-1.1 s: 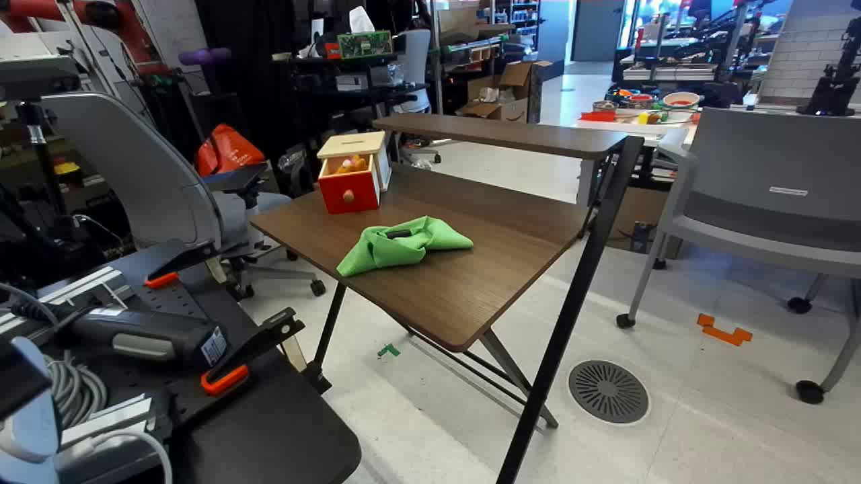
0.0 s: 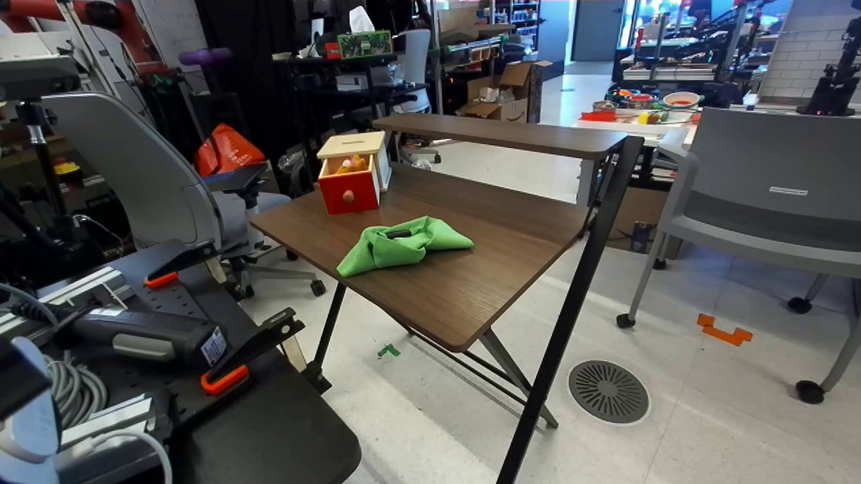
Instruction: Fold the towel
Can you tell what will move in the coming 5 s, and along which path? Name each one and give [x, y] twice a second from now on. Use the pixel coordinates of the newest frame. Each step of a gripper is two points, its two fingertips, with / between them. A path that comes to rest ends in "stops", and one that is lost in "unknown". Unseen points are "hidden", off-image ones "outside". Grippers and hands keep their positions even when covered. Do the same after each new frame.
green towel: [400, 245] [400, 245] [400, 245] [400, 245] [400, 245] [401, 245] [414, 243] [472, 231] [521, 215] [509, 180] [459, 212]
gripper: outside [418, 124]/[396, 110] [473, 199]/[452, 180] [476, 222]/[456, 203] [462, 238]/[444, 218] [450, 252]/[437, 236] [454, 253]/[452, 249] [503, 236]/[503, 235] [548, 159]/[547, 159] [523, 115]/[522, 114] [459, 168]/[458, 167]

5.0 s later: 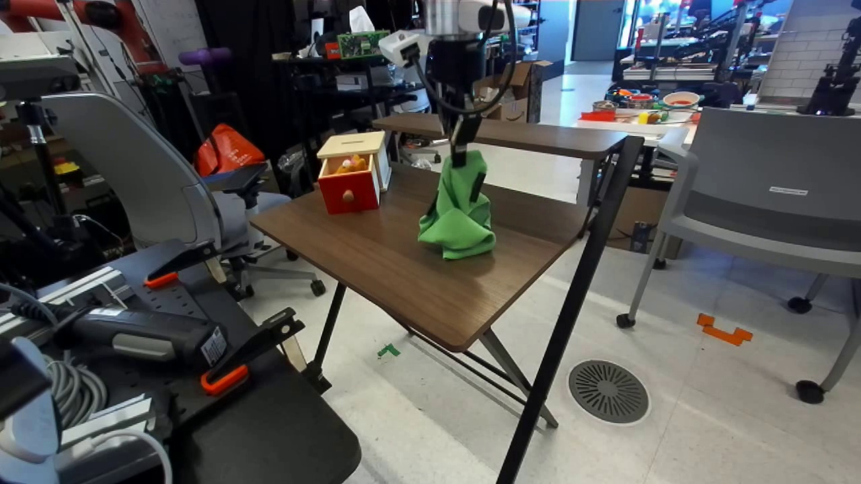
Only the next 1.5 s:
green towel: [459, 212] [448, 234] [444, 241] [444, 242]
gripper: [459, 168]/[458, 167] [428, 222]/[428, 221] [419, 268]/[418, 266] [430, 252]/[422, 237]

